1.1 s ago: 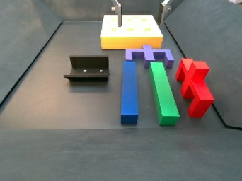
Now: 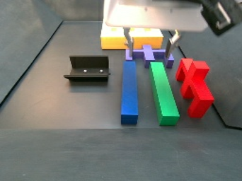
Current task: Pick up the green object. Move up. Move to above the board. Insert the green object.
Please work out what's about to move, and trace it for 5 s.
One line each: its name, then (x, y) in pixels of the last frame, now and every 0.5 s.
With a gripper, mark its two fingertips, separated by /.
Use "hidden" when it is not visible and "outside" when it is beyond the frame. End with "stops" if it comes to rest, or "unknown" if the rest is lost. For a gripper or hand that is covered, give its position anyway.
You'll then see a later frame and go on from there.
green bar: (163, 93) (163, 93) (163, 93) (163, 93) (163, 93) (161, 93) (161, 93) (162, 89) (168, 64) (189, 11) (194, 2)
gripper: (131, 54)/(164, 55) (135, 72)/(166, 73) (143, 79)/(174, 81) (143, 83)/(173, 84) (151, 83)/(165, 84) (151, 82)/(165, 83) (151, 82)/(165, 83) (149, 80)/(163, 80) (157, 49)/(173, 49) outside outside

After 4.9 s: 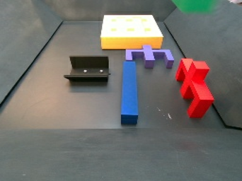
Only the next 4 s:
green bar: (194, 2) hidden hidden hidden hidden (142, 3) (142, 11) (142, 17) (140, 21)
gripper: outside outside outside outside outside outside (136, 5)/(146, 5) (136, 12)/(145, 12) (134, 16)/(142, 15)

